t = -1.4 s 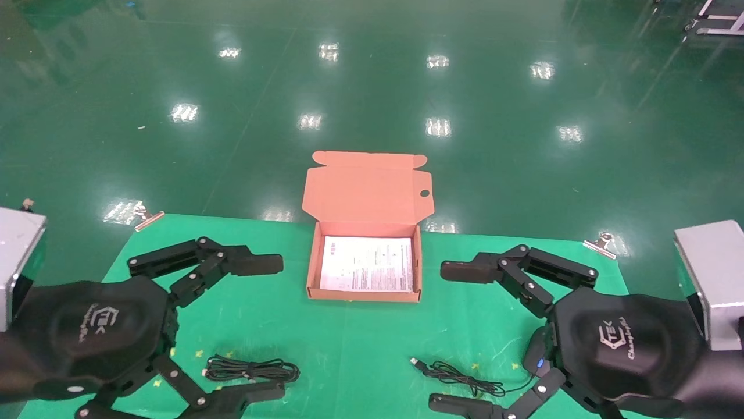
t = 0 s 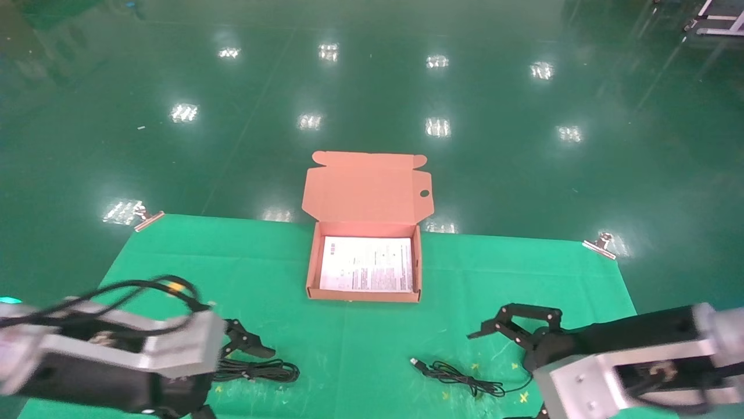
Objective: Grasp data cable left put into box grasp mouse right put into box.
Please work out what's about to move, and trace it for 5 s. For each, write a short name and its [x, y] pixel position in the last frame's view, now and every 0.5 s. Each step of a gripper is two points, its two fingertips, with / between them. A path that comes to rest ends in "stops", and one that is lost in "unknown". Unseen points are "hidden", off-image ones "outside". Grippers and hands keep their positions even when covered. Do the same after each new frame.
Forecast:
bundled black data cable: [251, 370] [251, 370] [251, 370] [251, 370] [251, 370] [251, 370] [251, 370] [250, 372] [239, 318] [247, 211] [261, 150]
black wired mouse: [542, 351] [542, 351] [542, 351] [542, 351] [542, 351] [542, 351] [542, 351] [542, 351] [532, 317] [447, 211] [381, 146]
robot's left gripper: outside/[270, 371] outside/[251, 363] [251, 406]/[255, 357] [260, 395]/[258, 351] [260, 395]/[257, 351] [260, 392]/[257, 353] [262, 387]/[260, 361] [262, 378]/[261, 369] [246, 319]/[246, 314] [257, 206]/[256, 201] [267, 150]/[266, 145]
robot's right gripper: outside/[473, 355] [515, 412]/[487, 359] [505, 406]/[484, 357] [486, 400]/[473, 353] [482, 397]/[469, 352] [480, 394]/[469, 353] [476, 388]/[469, 360] [473, 378]/[471, 369] [483, 292]/[483, 289] [424, 142]/[424, 139] [367, 82]/[368, 78]

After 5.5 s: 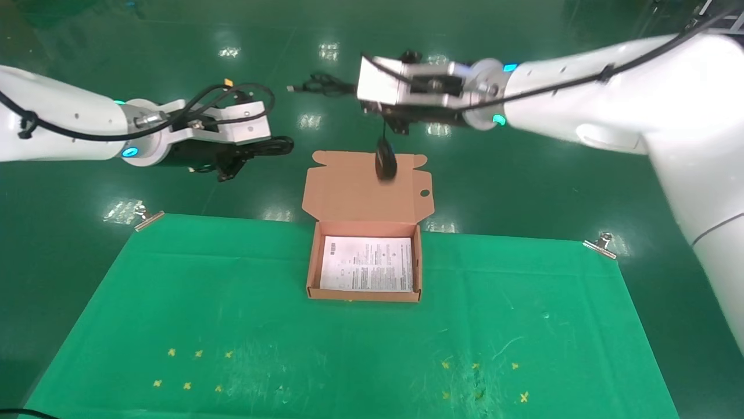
bundled black data cable: [242, 154] [192, 170] [195, 169] [195, 169] [195, 169] [241, 184] [329, 220] [361, 254] [368, 262] [375, 265] [379, 267]
black wired mouse: [386, 161] [359, 214] [360, 258] [337, 270] [343, 277] [351, 278] stops
robot's left gripper: [242, 159]/[241, 154] [206, 171]/[205, 166] [202, 172]/[200, 167] [201, 172]/[200, 167] [206, 173]/[205, 169] [264, 189]/[263, 184] [337, 219]/[337, 215] [366, 254]/[366, 250] [367, 258]/[367, 254] [357, 252]/[357, 247] [355, 244]/[353, 233]
robot's right gripper: [361, 111]/[361, 107] [343, 172]/[343, 169] [325, 207]/[325, 204] [343, 234]/[344, 231] [359, 247]/[360, 244] [383, 228]/[387, 217] [437, 205]/[449, 177] [464, 209]/[481, 169] [467, 212]/[486, 168] [468, 212]/[487, 169] [469, 205]/[489, 161]

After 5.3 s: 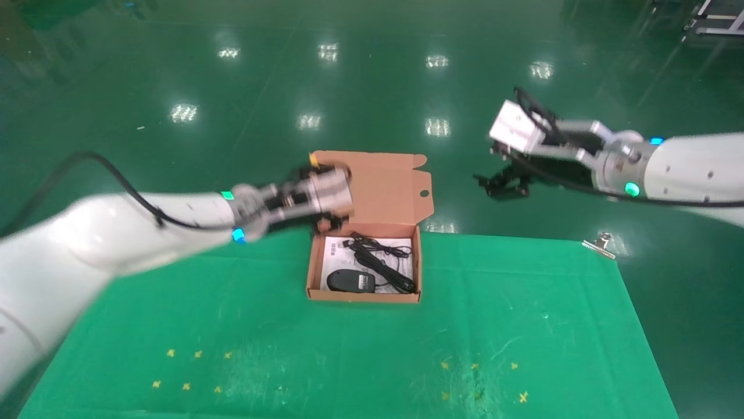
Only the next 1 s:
robot's left gripper: [348, 211]/[344, 189] [347, 205]/[334, 167] [352, 238]/[332, 193]
robot's right gripper: [474, 182]/[494, 136] [467, 197]/[488, 151] [440, 254]/[461, 210]

